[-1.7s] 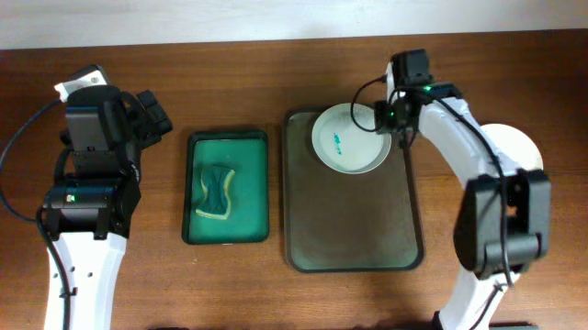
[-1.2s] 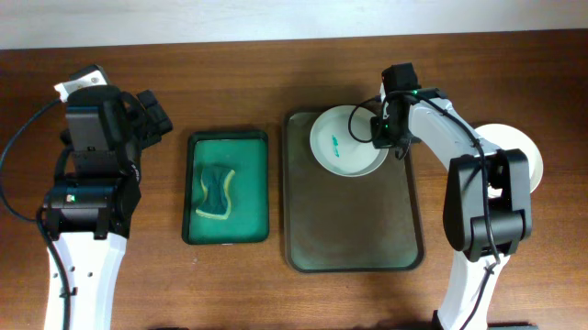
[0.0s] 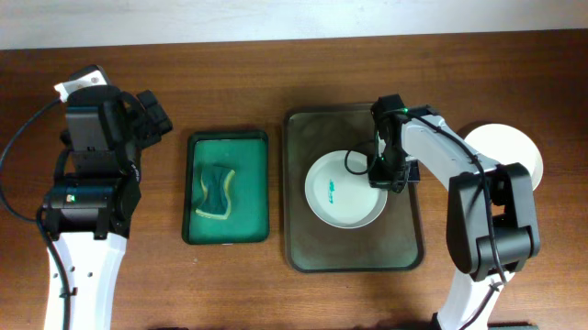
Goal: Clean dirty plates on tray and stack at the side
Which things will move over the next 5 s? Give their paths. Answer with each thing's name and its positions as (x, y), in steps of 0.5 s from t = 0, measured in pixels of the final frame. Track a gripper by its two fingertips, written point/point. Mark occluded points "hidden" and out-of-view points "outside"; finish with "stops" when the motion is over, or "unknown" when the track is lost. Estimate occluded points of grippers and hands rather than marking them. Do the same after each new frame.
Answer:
green and yellow sponge: (216, 192) (216, 192) (216, 192) (216, 192) (216, 192) (216, 192) (216, 192) (217, 187) (220, 175) (222, 165) (222, 165)
robot's left gripper: (94, 124)/(146, 99) (94, 124)/(146, 99) (94, 124)/(146, 99) (94, 124)/(146, 99) (145, 189)/(189, 173) (199, 185)/(222, 184) (206, 192)/(228, 191) (213, 197)/(225, 197) (219, 171)/(219, 171) stops
robot's right gripper: (385, 189)/(386, 189) (393, 183)/(394, 183) (403, 172)/(422, 171) (390, 183)/(436, 180) stops

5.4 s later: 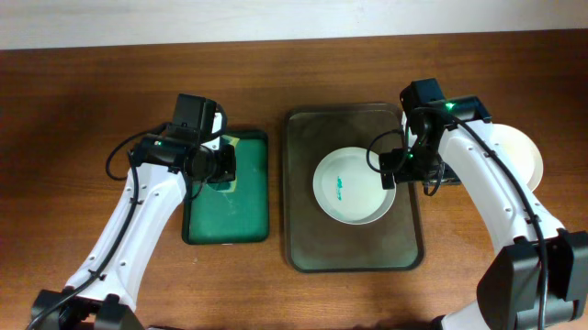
green and yellow sponge: (222, 164) (220, 169) (221, 177) stops
robot's left gripper: (222, 167)/(222, 167) (220, 172)/(220, 172) (220, 180)/(220, 180) stops
robot's right gripper: (389, 184)/(434, 181) (389, 184)/(434, 181) (365, 176)/(408, 180) (390, 180)/(390, 180) (452, 174)/(452, 174) (401, 183)/(401, 183) (388, 184)/(388, 184) (391, 183)/(398, 184) (395, 179)/(404, 181) (395, 186)/(404, 189) (404, 186)/(413, 193)

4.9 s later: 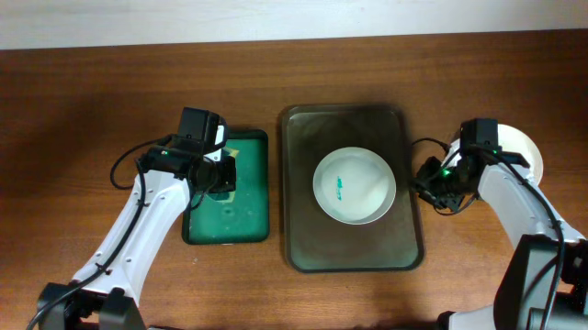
white plate with green stain: (355, 185) (355, 185) (355, 185) (352, 186) (349, 187) (346, 188) (343, 191) (341, 193) stops
green and yellow sponge: (221, 176) (221, 176) (221, 176) (222, 176) (223, 175) (223, 175) (223, 175) (224, 173) (226, 170) (244, 173) (285, 166)
robot's left gripper: (221, 178)/(221, 178) (221, 178)/(221, 178) (221, 178)/(221, 178) (223, 178)/(223, 178) (222, 178)/(222, 178) (223, 178)/(223, 178) (223, 178)/(223, 178) (216, 161)/(216, 161) (226, 168)/(226, 168) (246, 172)/(246, 172) (284, 166)/(284, 166)
robot's right gripper: (409, 185)/(419, 193) (396, 182)/(405, 186) (393, 189)/(400, 192) (390, 195)/(390, 195) (374, 204)/(387, 207) (383, 190)/(397, 192) (385, 194)/(385, 194) (380, 201)/(381, 201) stops

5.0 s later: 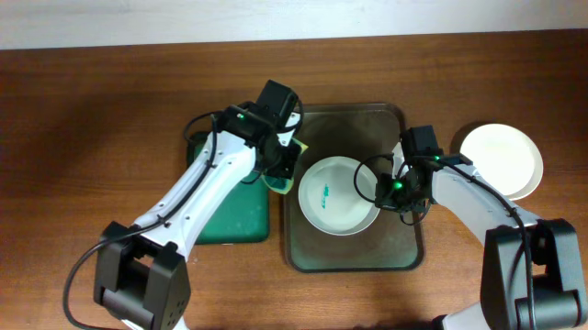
white plate with green stain: (340, 195) (333, 199) (334, 200) (333, 200) (333, 200) (333, 200) (333, 200) (333, 201) (334, 200) (334, 200) (328, 186)
green and yellow sponge: (285, 166) (309, 191) (332, 194) (284, 188) (237, 181) (237, 156) (308, 182) (336, 194) (296, 193) (243, 191) (233, 190)
robot's left gripper: (284, 166)/(284, 166) (309, 189)/(309, 189) (340, 199)/(340, 199) (284, 158)/(284, 158) (232, 180)/(232, 180) (223, 155)/(223, 155) (321, 186)/(321, 186) (336, 199)/(336, 199) (266, 162)/(266, 162) (221, 189)/(245, 187) (183, 128)/(234, 121)
robot's right gripper: (379, 203)/(379, 203) (373, 206)/(373, 206) (374, 206)/(374, 206) (372, 205)/(373, 205) (363, 203)/(380, 206) (363, 203)/(380, 206) (363, 203)/(380, 206) (370, 204)/(374, 205) (363, 203)/(379, 206) (362, 203)/(381, 206) (372, 205)/(372, 205)

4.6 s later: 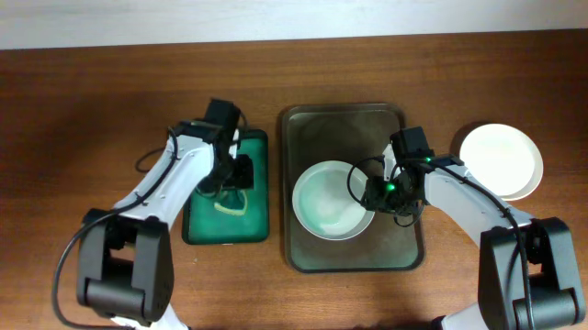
white plate with green stain: (334, 200) (327, 182) (320, 164) (259, 175) (218, 183) (219, 189) (265, 202) (455, 162) (500, 160) (502, 164) (503, 166)
robot's left gripper: (222, 187)/(249, 185) (183, 130)/(233, 122) stops
robot's right gripper: (363, 203)/(381, 206) (372, 206)/(372, 206) (377, 167)/(377, 167) (295, 172)/(295, 172) (252, 167)/(252, 167) (247, 168)/(247, 168) (276, 181)/(276, 181) (497, 169)/(497, 169) (550, 195)/(550, 195) (480, 165)/(510, 187) (514, 230)/(514, 230)

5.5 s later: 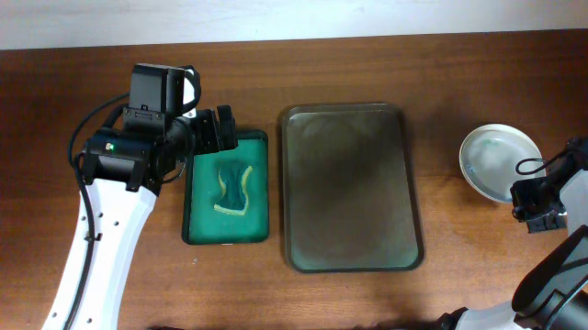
robot's right gripper: (519, 216)/(519, 216) (524, 200)/(526, 207) (426, 156)/(454, 165) (399, 160)/(437, 163) (409, 142)/(451, 143) (467, 155)/(537, 147) (454, 199)/(519, 194) (449, 187)/(513, 181) (409, 201)/(458, 195) stops

